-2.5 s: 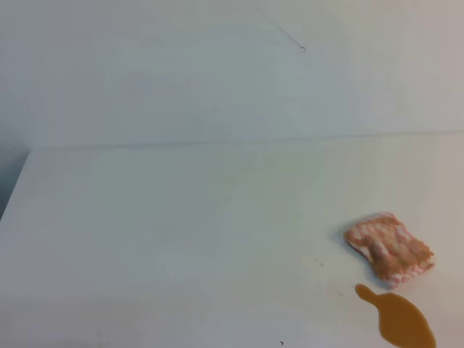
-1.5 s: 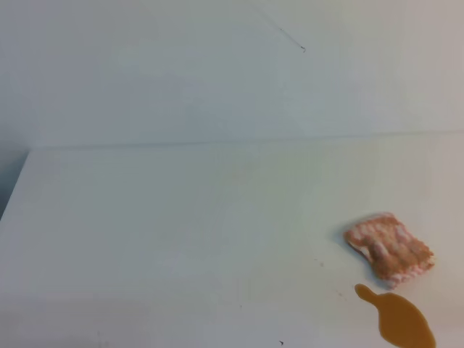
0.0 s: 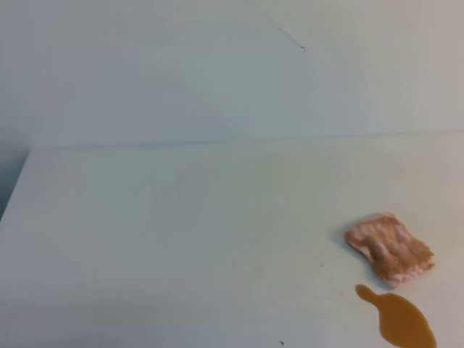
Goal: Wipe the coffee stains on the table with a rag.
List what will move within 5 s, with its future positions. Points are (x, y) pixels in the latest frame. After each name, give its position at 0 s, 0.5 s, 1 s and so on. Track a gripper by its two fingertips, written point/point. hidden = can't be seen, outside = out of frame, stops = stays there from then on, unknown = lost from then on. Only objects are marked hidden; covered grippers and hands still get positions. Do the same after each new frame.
stained pink rag: (389, 249) (388, 248) (387, 247) (391, 252) (413, 285) (435, 318) (431, 323) (395, 316) (358, 310) (410, 323) (447, 326)
robot's right gripper: outside (432, 224)/(440, 219) (367, 225)/(399, 207) (364, 232)/(382, 223) (383, 221)/(387, 219) (432, 284)/(436, 282) (438, 287)/(443, 286) (398, 274)/(402, 273) (348, 295)/(352, 294) (404, 321)/(408, 321) (449, 317)/(453, 317)

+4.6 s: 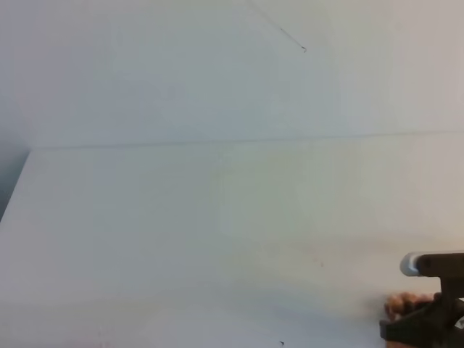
stained pink rag: (420, 326) (453, 326) (433, 292) (412, 257) (364, 236) (317, 230) (312, 244) (307, 246) stops
robot's right gripper: (414, 323)/(418, 323) (457, 316)/(461, 316) (404, 271)/(408, 271) (371, 211)/(375, 210) (337, 208)/(340, 207) (303, 202)/(306, 201) (284, 199)/(314, 187) (385, 20)/(407, 9) outside (424, 335)/(424, 335) outside

